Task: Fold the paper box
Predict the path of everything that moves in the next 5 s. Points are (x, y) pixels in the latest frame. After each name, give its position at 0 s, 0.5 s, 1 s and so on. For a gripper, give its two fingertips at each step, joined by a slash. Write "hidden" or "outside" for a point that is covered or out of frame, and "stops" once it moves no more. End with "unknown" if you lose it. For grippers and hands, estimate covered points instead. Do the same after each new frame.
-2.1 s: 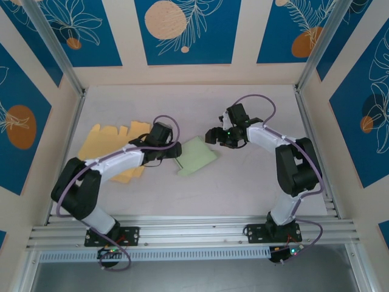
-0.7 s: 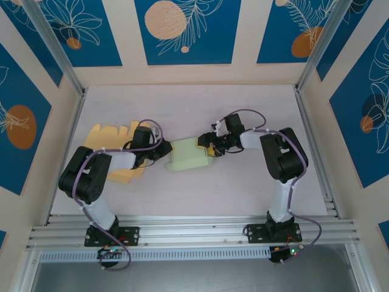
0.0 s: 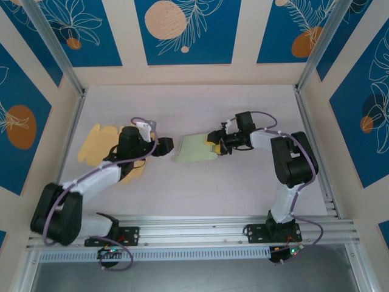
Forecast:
light green paper box: (198, 148) (202, 152) (203, 153) (202, 155) (200, 157) stops
robot's left gripper: (162, 141)/(174, 142) (176, 157)/(184, 178) (183, 149)/(189, 167) (185, 155)/(187, 166) (185, 161)/(186, 168) (186, 161)/(187, 168) (188, 159)/(189, 166) (188, 158)/(189, 166) (188, 158)/(189, 166) stops
robot's right gripper: (204, 142)/(208, 148) (207, 148)/(211, 155) (208, 149)/(211, 157) (208, 148)/(212, 157) (213, 148)/(219, 159) (233, 146)/(243, 154) (227, 154)/(238, 155) (221, 150)/(230, 148) (221, 152)/(225, 151) stops

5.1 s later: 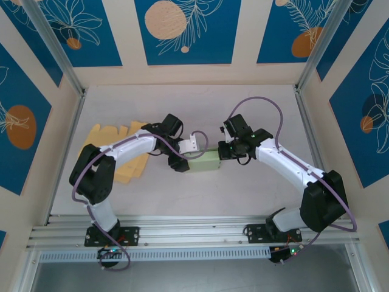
robot's left gripper: (186, 154)/(188, 167) (178, 142)/(185, 162) (169, 141)/(178, 149) (172, 148)/(180, 155) (175, 148)/(181, 154) (179, 148)/(182, 150) (179, 149)/(183, 152) (178, 153)/(182, 155) (184, 155)/(186, 156) (180, 159)/(185, 160) (180, 159)/(182, 160)

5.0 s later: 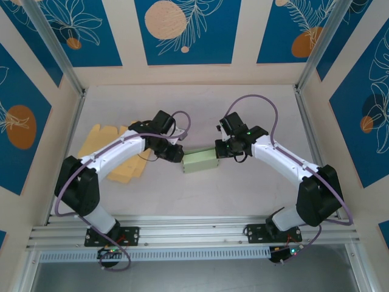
robot's left gripper: (180, 159)/(182, 160) (183, 160)/(183, 160) (184, 156)/(184, 156) (185, 153)/(185, 153) (183, 154)/(183, 154) (183, 153)/(183, 153) (182, 154)/(182, 154) (181, 153)/(181, 153) (181, 152)/(181, 152) (181, 150)/(181, 150) (179, 155)/(179, 155)

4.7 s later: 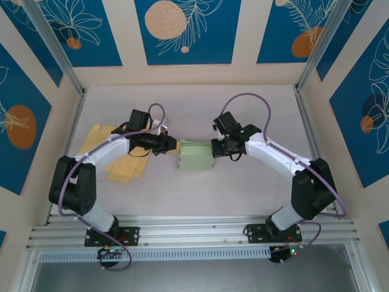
robot's left gripper: (180, 148)/(180, 148) (178, 157)/(178, 157) (178, 161)/(180, 160) (171, 156)/(178, 155) (172, 156)/(178, 157) (174, 157)/(174, 157) (176, 155)/(176, 155) (178, 153)/(178, 153) (176, 152)/(180, 153) (171, 148)/(179, 149) (176, 142)/(182, 142)
robot's right gripper: (217, 151)/(217, 151) (215, 151)/(215, 151) (214, 151)/(215, 151) (214, 151)/(214, 151) (213, 151)/(214, 151) (214, 151)/(214, 151) (214, 152)/(214, 152) (210, 152)/(217, 150) (212, 156)/(223, 154) (213, 154)/(225, 153) (213, 154)/(226, 152)

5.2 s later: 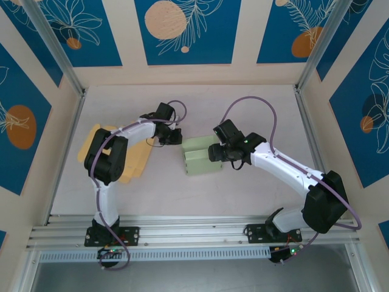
robot's left gripper: (178, 142)/(180, 142) (181, 134)/(181, 134) (178, 126)/(179, 126) (174, 135)/(175, 135) (175, 137)/(177, 138) (167, 137)/(177, 143) (169, 135)/(181, 142) (169, 130)/(183, 137) (163, 134)/(178, 140) (165, 138)/(180, 143) (170, 140)/(183, 150)
robot's right gripper: (213, 154)/(226, 152) (217, 153)/(230, 152) (222, 144)/(235, 144) (223, 144)/(235, 144) (223, 143)/(236, 143) (218, 155)/(232, 155) (213, 154)/(226, 154) (218, 154)/(218, 154) (213, 156)/(224, 156) (209, 151)/(227, 150) (211, 159)/(228, 158)

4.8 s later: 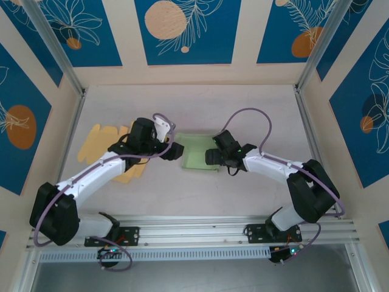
light green paper box: (201, 152) (201, 152) (204, 148) (202, 150) (201, 150) (200, 147) (200, 146) (198, 154) (196, 143) (196, 147) (194, 147)
robot's left gripper: (170, 140)/(183, 148) (183, 129)/(189, 140) (189, 135)/(189, 136) (189, 136)/(189, 136) (188, 135)/(188, 135) (187, 129)/(188, 129) (188, 128)/(188, 128) (185, 137)/(186, 137) (187, 128)/(188, 130) (187, 125)/(189, 133) (168, 117)/(184, 130)
robot's right gripper: (210, 157)/(228, 156) (211, 157)/(228, 157) (216, 158)/(233, 159) (215, 149)/(228, 149) (216, 157)/(221, 156) (217, 155)/(218, 155) (215, 156)/(222, 154) (206, 150)/(225, 147) (209, 145)/(228, 143) (224, 134)/(237, 135) (218, 128)/(231, 128)

